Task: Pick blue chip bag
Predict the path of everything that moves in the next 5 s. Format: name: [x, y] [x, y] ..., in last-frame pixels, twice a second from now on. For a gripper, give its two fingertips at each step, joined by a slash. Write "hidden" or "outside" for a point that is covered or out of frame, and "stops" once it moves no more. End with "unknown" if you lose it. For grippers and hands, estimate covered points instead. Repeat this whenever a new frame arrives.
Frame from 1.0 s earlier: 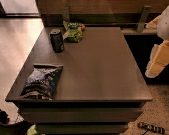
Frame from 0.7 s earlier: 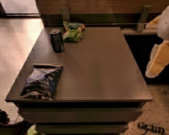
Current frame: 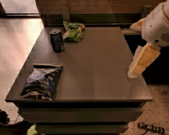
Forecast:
robot gripper with yellow fingers: [131, 76]/[131, 27] [99, 78]/[103, 30] [69, 82]/[78, 35] [57, 86]/[66, 39] [53, 89]/[62, 44] [46, 94]/[56, 52] [36, 100]/[48, 60] [36, 96]/[45, 67] [35, 93]/[43, 74] [35, 90]/[41, 78] [34, 89]/[40, 78]

